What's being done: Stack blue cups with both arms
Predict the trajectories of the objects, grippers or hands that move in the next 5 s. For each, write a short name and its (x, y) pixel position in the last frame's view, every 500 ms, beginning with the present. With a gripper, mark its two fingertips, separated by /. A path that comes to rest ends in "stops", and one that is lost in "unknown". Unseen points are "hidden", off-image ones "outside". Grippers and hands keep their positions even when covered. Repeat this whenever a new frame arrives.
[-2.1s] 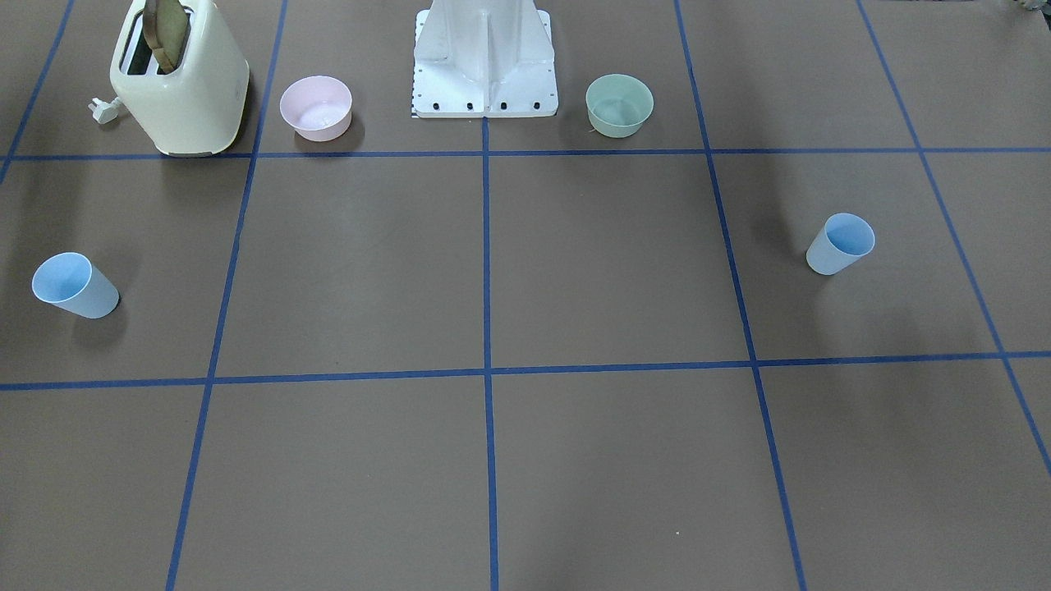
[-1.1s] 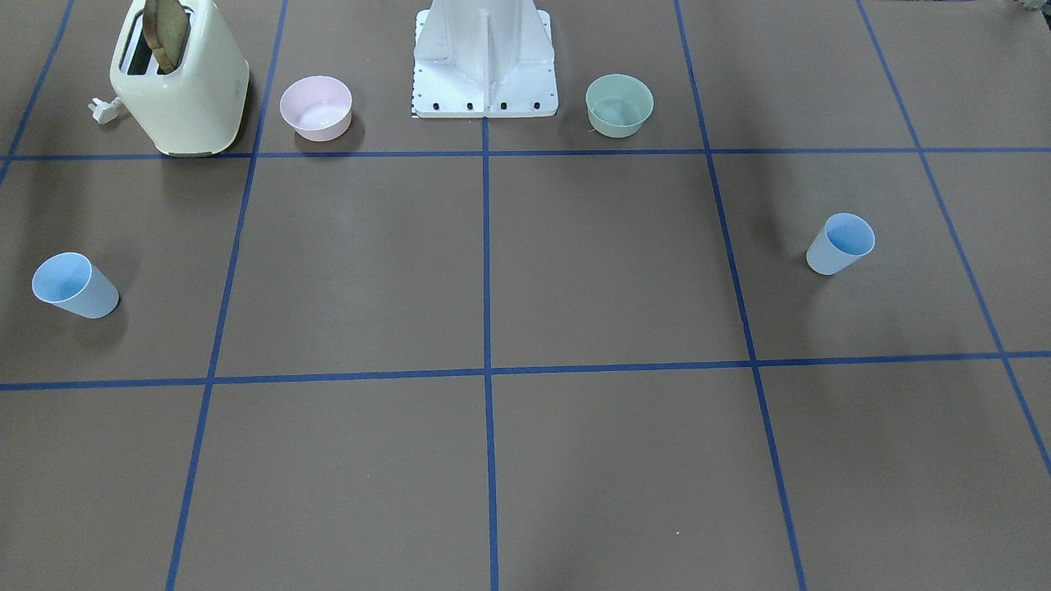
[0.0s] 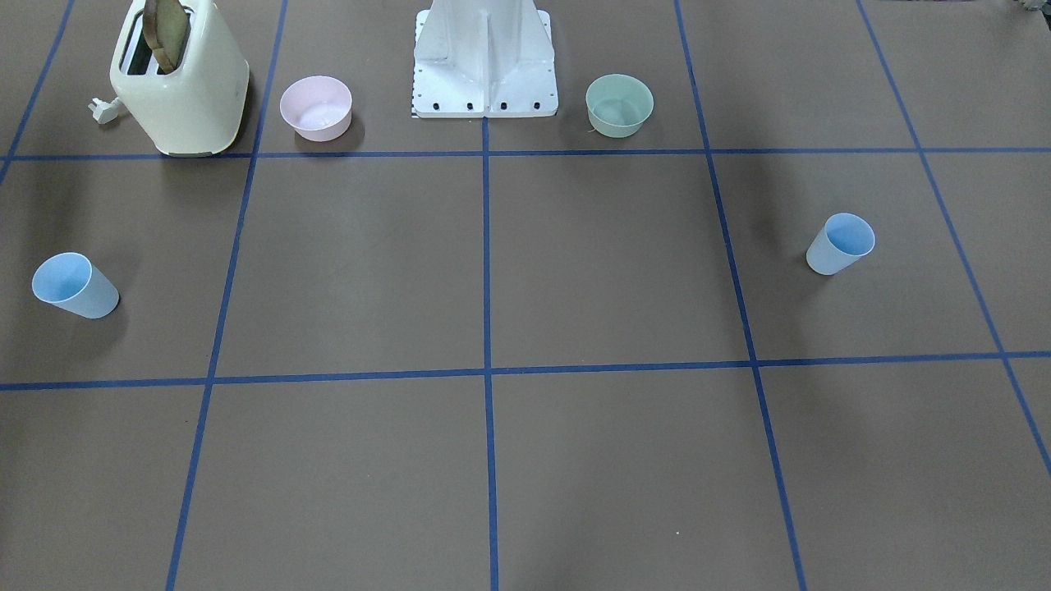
light blue cup: (839, 243) (839, 243) (839, 243) (835, 240) (828, 234) (790, 239) (681, 253) (562, 256) (481, 257) stops
robot's left gripper: outside (1010, 258)/(950, 243) (935, 258)/(880, 247) (894, 254)/(853, 243) (866, 237)/(865, 237) (834, 237)/(832, 237) (671, 254)/(670, 254) (524, 254)/(522, 254) (506, 250)/(505, 249) (506, 249)/(503, 249) (538, 246)/(498, 240)

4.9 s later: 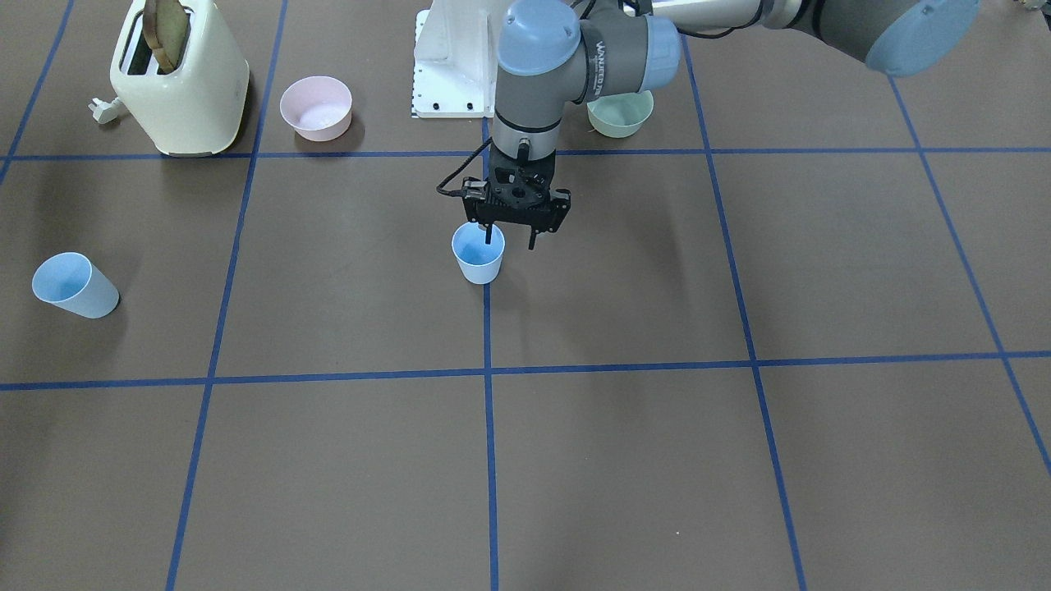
light blue cup: (74, 286) (74, 286) (74, 286) (74, 286) (74, 286) (74, 286) (74, 286) (96, 286) (171, 285) (267, 272) (377, 247)
robot's left gripper: (527, 246)/(492, 241) (660, 243)/(595, 231) (929, 271)/(850, 250) outside outside outside outside outside outside outside outside
robot's right gripper: outside outside (57, 279)/outside (100, 273)/(28, 282) (81, 269)/(10, 284) (76, 281)/(16, 296) (65, 288)/(45, 293) (72, 290)/(71, 290) (139, 297)/(137, 298) (301, 258)/(300, 258) (436, 218)/(434, 218)

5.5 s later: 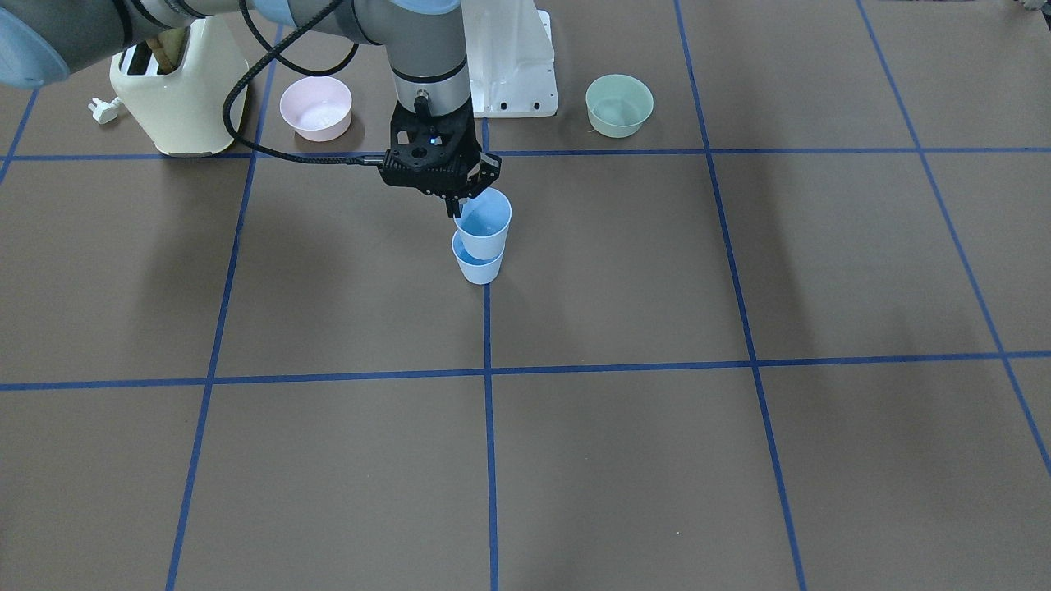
light blue cup: (483, 223) (480, 232) (477, 241) stops
robot's right gripper: (461, 217)/(459, 217) (458, 221)/(457, 221) (474, 225)/(442, 223) (372, 285)/(299, 286) (53, 319)/outside outside outside stops

